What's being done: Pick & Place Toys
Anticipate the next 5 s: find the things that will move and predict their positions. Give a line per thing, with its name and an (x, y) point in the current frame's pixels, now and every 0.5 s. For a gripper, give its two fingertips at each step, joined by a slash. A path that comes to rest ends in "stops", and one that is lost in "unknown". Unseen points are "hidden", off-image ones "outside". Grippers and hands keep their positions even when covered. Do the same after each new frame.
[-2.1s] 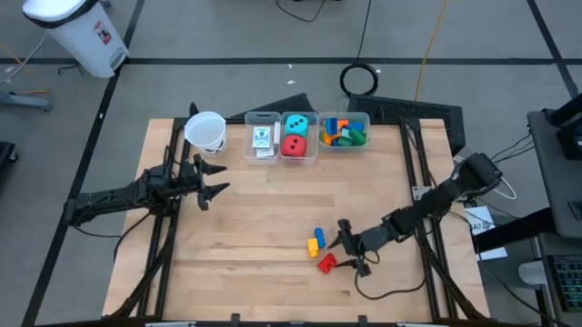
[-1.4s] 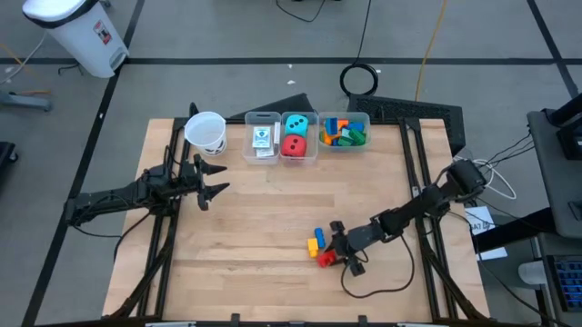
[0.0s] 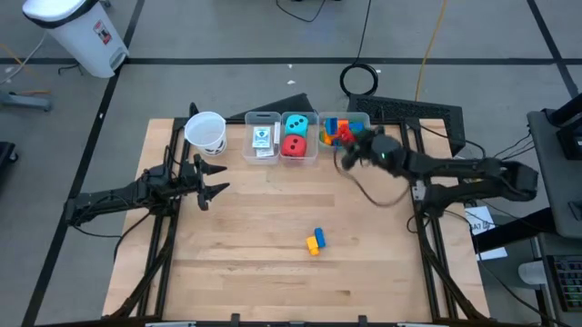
blue toy block: (319, 237) (319, 237) (319, 237) (319, 237) (320, 239) (326, 236) (333, 233) (338, 229) (340, 231) (332, 243) (333, 214)
yellow toy block: (313, 245) (313, 245) (313, 245) (313, 245) (313, 245) (321, 240) (326, 230) (329, 222) stops
robot's right gripper: (341, 139)/(347, 135) (342, 126)/(348, 123) (336, 129)/(348, 121) (318, 187)/(319, 171) (313, 248)/(309, 233) (321, 248)/(318, 239) (332, 218)/(333, 208) (343, 234)/(342, 220) (341, 235)/(340, 226) (336, 248)/(335, 244) (333, 221)/(331, 216)

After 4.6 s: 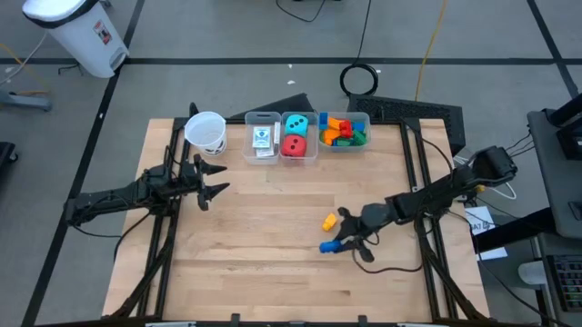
blue toy block: (330, 246) (333, 207) (336, 167) (339, 127) (335, 128) stops
yellow toy block: (329, 222) (329, 222) (329, 222) (329, 222) (329, 222) (329, 222) (330, 221) (328, 220) (314, 196) (336, 122) (358, 126)
robot's right gripper: (334, 250)/(332, 246) (333, 202)/(332, 198) (345, 126)/(347, 124) (337, 131)/(340, 128) (325, 139)/(333, 129) (326, 217)/(321, 201) (330, 227)/(325, 214) (328, 224)/(326, 218) (312, 212)/(308, 203) (335, 114)/(340, 107) (354, 128)/(360, 125)

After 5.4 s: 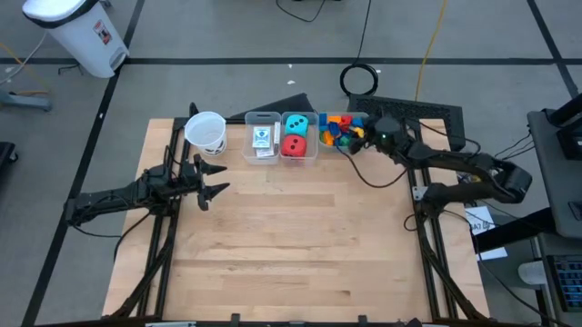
robot's right gripper: (348, 127)/(360, 119) (367, 149)/(376, 130) (410, 162)/(412, 144) (372, 169)/(379, 154) (370, 172)/(376, 155) (362, 183)/(369, 166) (364, 187)/(371, 169) stops

